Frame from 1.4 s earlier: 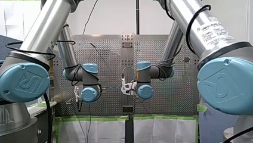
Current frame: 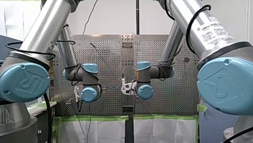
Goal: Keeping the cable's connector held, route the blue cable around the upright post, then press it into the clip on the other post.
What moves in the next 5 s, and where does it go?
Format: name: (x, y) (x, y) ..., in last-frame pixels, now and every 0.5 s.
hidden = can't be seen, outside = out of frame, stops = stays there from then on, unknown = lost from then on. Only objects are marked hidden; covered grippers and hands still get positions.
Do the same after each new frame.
blue cable: (94, 104) (94, 104) (94, 104) (94, 104) (94, 104) (94, 105) (93, 107) (93, 107) (94, 107) (92, 103) (90, 98)
robot's left gripper: (99, 87) (99, 87) (99, 87) (99, 87) (99, 87) (98, 88) (98, 88) (98, 88) (98, 89) (98, 83) (97, 74)
robot's right gripper: (136, 84) (136, 84) (136, 84) (136, 84) (136, 84) (135, 89) (135, 94) (135, 94) (136, 95) (137, 88) (132, 71)

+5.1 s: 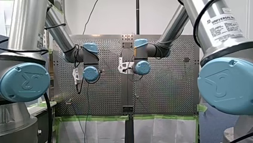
blue cable: (90, 97) (88, 90) (87, 84) (81, 80) (78, 78) (77, 78) (77, 80) (77, 82) (78, 84) (81, 86) (87, 88)
robot's left gripper: (97, 71) (97, 54) (92, 37) (88, 29) (83, 25) (83, 29) (83, 36) (86, 48) (88, 50) (90, 54) (89, 55)
robot's right gripper: (131, 67) (129, 47) (128, 41) (127, 38) (127, 32) (125, 35) (126, 38) (126, 41) (126, 52) (126, 70) (127, 80)

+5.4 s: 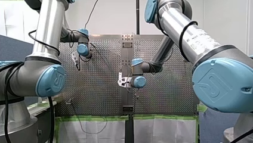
blue cable: (91, 89) (94, 90) (94, 91) (96, 91) (98, 89) (99, 89) (99, 88) (99, 87) (99, 86) stops
robot's left gripper: (90, 55) (90, 56) (91, 60) (91, 60) (91, 60) (91, 60) (91, 60) (91, 60) (91, 60) (91, 62) (90, 64)
robot's right gripper: (128, 82) (130, 93) (131, 104) (135, 116) (142, 129) (145, 131) (150, 124) (151, 115) (153, 108) (156, 102) (156, 98)

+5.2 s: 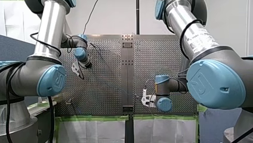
robot's left gripper: (90, 66) (91, 68) (88, 71) (86, 64) (85, 63) (83, 62) (83, 57) (83, 52) (85, 46) (84, 40) (85, 33)
robot's right gripper: (156, 99) (157, 104) (157, 104) (157, 104) (157, 104) stops

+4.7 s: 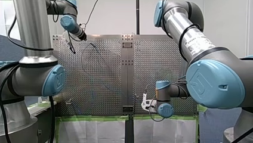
robot's left gripper: (85, 36) (85, 33) (82, 35) (83, 36) (84, 36) (94, 43) (103, 45) (108, 53) (103, 57) stops

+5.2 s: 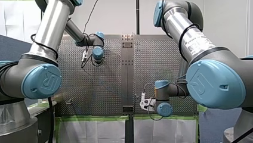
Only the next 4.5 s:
robot's left gripper: (100, 60) (100, 64) (100, 67) (101, 76) (102, 82) (106, 91) (111, 94) (117, 98) (122, 101) (121, 103)

